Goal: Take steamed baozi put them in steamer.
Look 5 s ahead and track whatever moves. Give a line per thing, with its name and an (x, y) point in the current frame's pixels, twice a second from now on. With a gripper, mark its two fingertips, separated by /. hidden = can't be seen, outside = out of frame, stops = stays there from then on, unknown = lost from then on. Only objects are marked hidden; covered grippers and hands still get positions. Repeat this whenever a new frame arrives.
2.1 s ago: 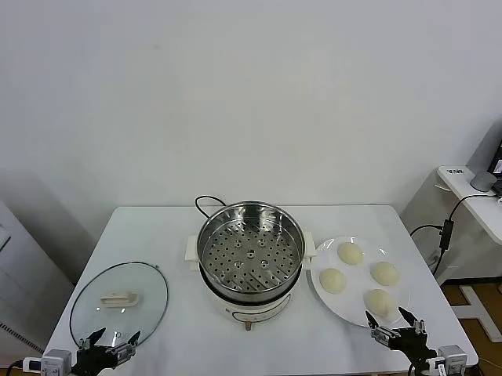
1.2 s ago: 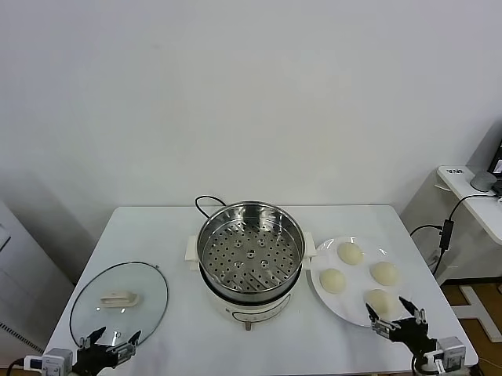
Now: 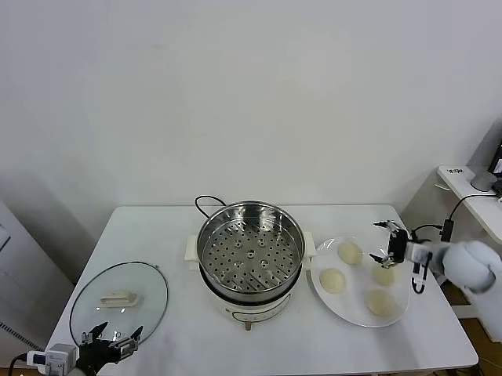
white baozi: (350, 253) (350, 253) (350, 253) (350, 253) (345, 240) (340, 225) (319, 209) (278, 203) (256, 213) (253, 225) (253, 229)
robot's right gripper: (374, 226)/(371, 254) (374, 234)/(378, 262) (360, 238)/(366, 264) (351, 243)/(357, 263) (351, 246)/(355, 261) (346, 226)/(353, 241) (309, 195)/(321, 209) (261, 199)/(278, 207) (247, 215)/(266, 218) (247, 226)/(264, 228) (244, 230)/(271, 233)

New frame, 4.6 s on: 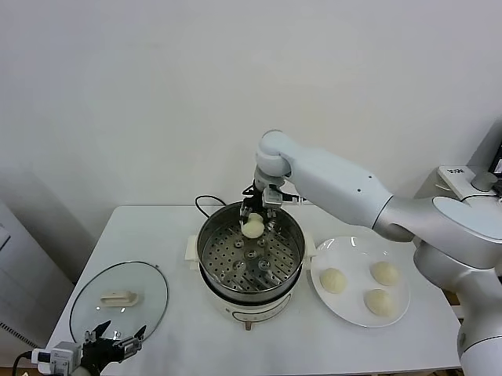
white baozi: (333, 280) (333, 280) (333, 280) (333, 280) (333, 280) (333, 280) (333, 280) (333, 280) (338, 262) (311, 246) (276, 233)
robot's right gripper: (247, 228)/(264, 230) (245, 226)/(273, 231) (271, 203)/(300, 214) (319, 211)/(342, 234) (335, 239)/(349, 265) (334, 257)/(345, 283) (331, 273)/(340, 296) (334, 276)/(339, 291) (338, 255)/(343, 269) (321, 215)/(325, 230) (276, 208)/(278, 223)

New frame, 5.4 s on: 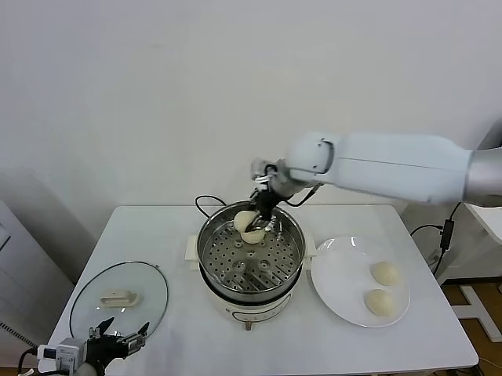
white baozi: (246, 222) (226, 241) (222, 249) stops
white baozi: (379, 302) (379, 302) (379, 302) (379, 302) (379, 302) (379, 302) (379, 302) (379, 302) (379, 302) (369, 292) (330, 255)
robot's right gripper: (246, 221)/(246, 236) (231, 238)/(230, 254) (228, 238)/(226, 264) (249, 223)/(249, 252) (323, 216)/(330, 244) (375, 246)/(388, 275) (381, 266)/(396, 295) (380, 281)/(396, 310) (378, 292)/(389, 314) (377, 295)/(384, 309) (351, 238)/(358, 252)

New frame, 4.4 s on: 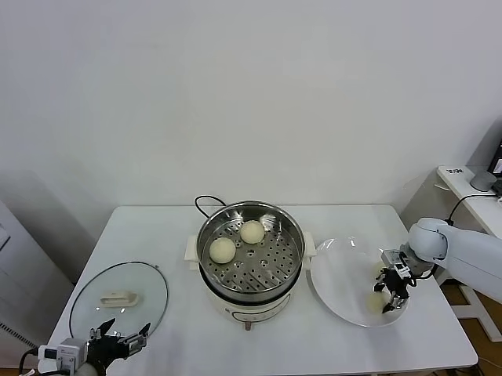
white baozi: (379, 302) (340, 265) (302, 228) (273, 233) (251, 267) (247, 277) stops
robot's right gripper: (378, 297)/(385, 311) (362, 257)/(369, 271) (303, 208)/(314, 221) (248, 232)/(263, 242) (240, 270)/(258, 274) (239, 282)/(262, 282) (235, 269)/(268, 270) (269, 213)/(299, 225) (339, 202)/(362, 223) (378, 225)/(396, 250) (381, 249)/(398, 274)

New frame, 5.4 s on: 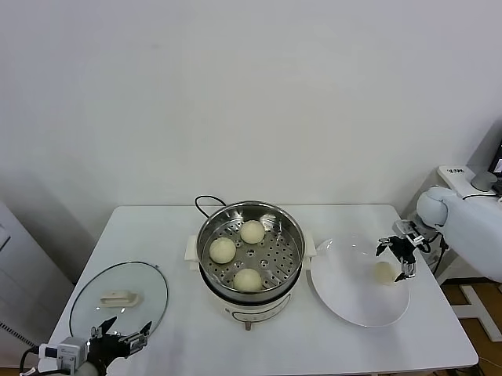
white baozi: (384, 273) (384, 267) (384, 260) (365, 233) (319, 209) (287, 226) (282, 238) (276, 251) stops
robot's left gripper: (115, 320)/(148, 324) (115, 322)/(148, 325) (114, 321)/(148, 324) (114, 320)/(148, 324) (116, 319)/(149, 323) (116, 319)/(150, 322) (115, 320)/(148, 323) (114, 321)/(148, 323) (114, 320)/(148, 322) (113, 308)/(147, 309) (111, 299)/(145, 300)
robot's right gripper: (381, 258)/(396, 283) (382, 269)/(392, 284) (383, 267)/(390, 278) (362, 227)/(367, 240) (318, 206)/(321, 220) (289, 222)/(291, 237) (281, 240)/(281, 254) (279, 240)/(279, 263) (282, 213)/(280, 240) (306, 180)/(295, 204) (317, 168)/(298, 186)

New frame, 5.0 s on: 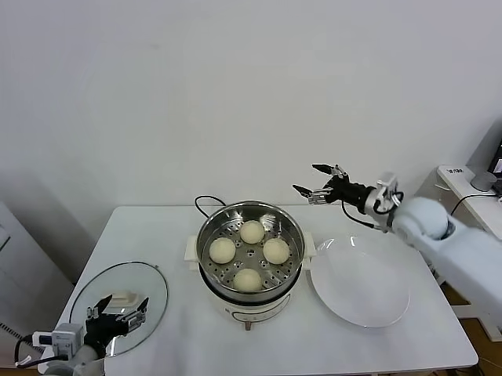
glass lid with cream handle: (119, 308) (119, 308) (119, 308) (119, 308) (119, 308) (119, 308) (118, 307) (113, 298) (109, 271) (122, 243) (152, 235)
robot's left gripper: (111, 299)/(145, 300) (107, 298)/(141, 300) (87, 298)/(123, 306) (83, 293)/(108, 310) (99, 293)/(110, 312) (108, 283)/(115, 301) (112, 275)/(118, 290) (112, 275)/(114, 279) (106, 250)/(107, 251) (115, 216)/(116, 218) (149, 204)/(150, 206)
robot's right gripper: (317, 168)/(298, 186) (352, 184)/(328, 193) (381, 229)/(355, 233) (394, 255)/(367, 257) (395, 267)/(368, 267) (392, 273)/(366, 274) (394, 274)/(367, 275) (394, 273)/(368, 275) (393, 270)/(366, 272) (393, 266)/(366, 268) (393, 266)/(365, 268)

